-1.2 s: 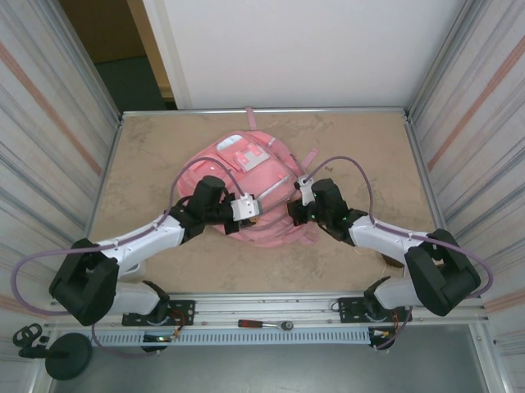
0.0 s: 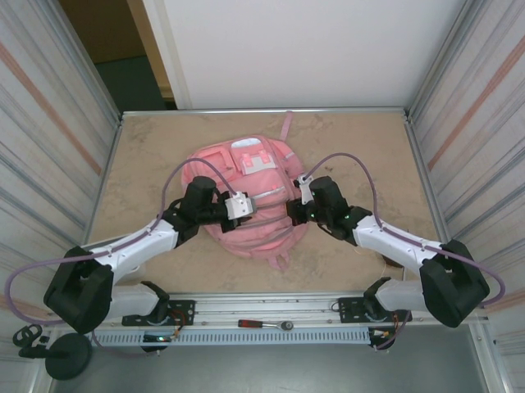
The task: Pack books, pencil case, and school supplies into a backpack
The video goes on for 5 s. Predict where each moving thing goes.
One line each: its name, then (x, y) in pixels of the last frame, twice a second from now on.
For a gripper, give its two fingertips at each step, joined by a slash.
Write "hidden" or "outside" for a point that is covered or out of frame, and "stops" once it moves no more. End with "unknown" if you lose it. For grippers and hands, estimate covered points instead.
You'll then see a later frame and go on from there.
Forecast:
pink backpack: (244, 196) (243, 198) (244, 200) (246, 201) (245, 202) (242, 201) (254, 199) (266, 196) stops
robot's left gripper: (253, 206)/(254, 209) (260, 199)/(264, 215) (256, 208)/(257, 210) (252, 203)/(254, 215) (264, 211)/(264, 213) (255, 207)/(255, 210) (271, 207)/(271, 209) (291, 197)/(291, 210) (220, 161)/(244, 184) (143, 192)/(175, 192) (152, 201)/(181, 200)
robot's right gripper: (287, 204)/(287, 204) (277, 209)/(277, 209) (277, 208)/(277, 208) (276, 206)/(276, 206) (273, 213)/(273, 213) (267, 206)/(268, 206) (308, 192)/(318, 190) (333, 185)/(351, 186) (351, 184)/(382, 187) (365, 186)/(396, 194) (356, 201)/(386, 206)

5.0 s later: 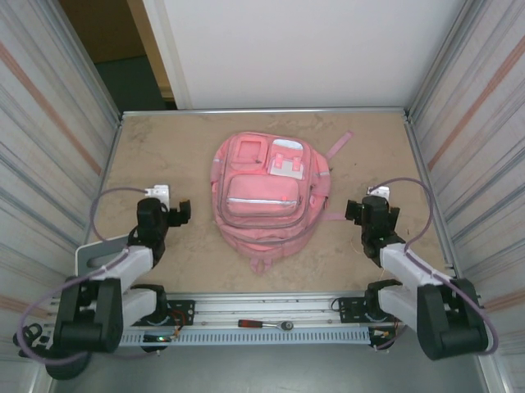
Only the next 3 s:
robot's left gripper: (153, 201)/(182, 200) (159, 182)/(187, 182) stops
robot's right gripper: (356, 201)/(385, 206) (350, 181)/(378, 183) stops

